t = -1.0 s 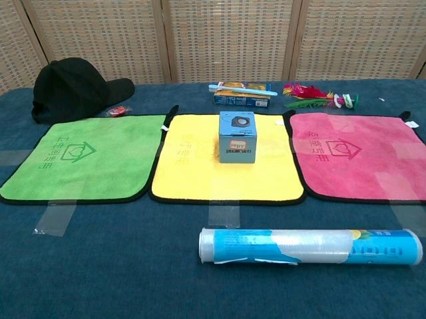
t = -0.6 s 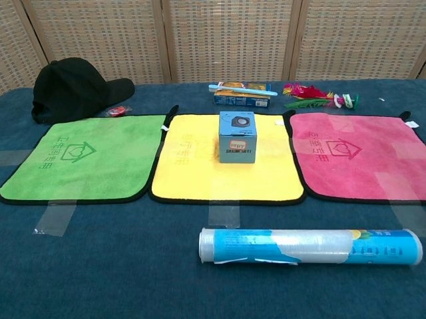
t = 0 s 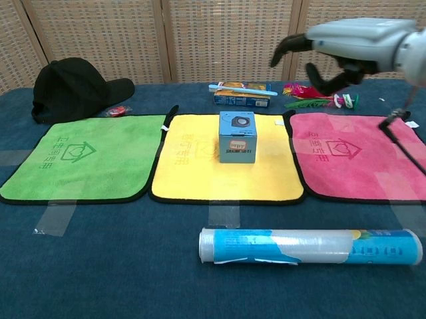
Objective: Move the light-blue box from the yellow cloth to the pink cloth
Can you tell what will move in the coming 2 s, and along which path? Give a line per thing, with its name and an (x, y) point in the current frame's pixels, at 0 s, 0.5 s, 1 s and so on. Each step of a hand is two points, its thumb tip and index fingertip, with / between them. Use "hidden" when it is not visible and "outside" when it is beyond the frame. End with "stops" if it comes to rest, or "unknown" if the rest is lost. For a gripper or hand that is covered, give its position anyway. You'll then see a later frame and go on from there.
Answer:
light-blue box: (238, 137) (238, 137) (238, 137) (275, 138) (345, 142)
five-fingered robot hand: (309, 65)/(272, 66) (224, 99)/(202, 105) (210, 131)/(198, 141) (254, 128)/(245, 142) (328, 131)/(319, 144)

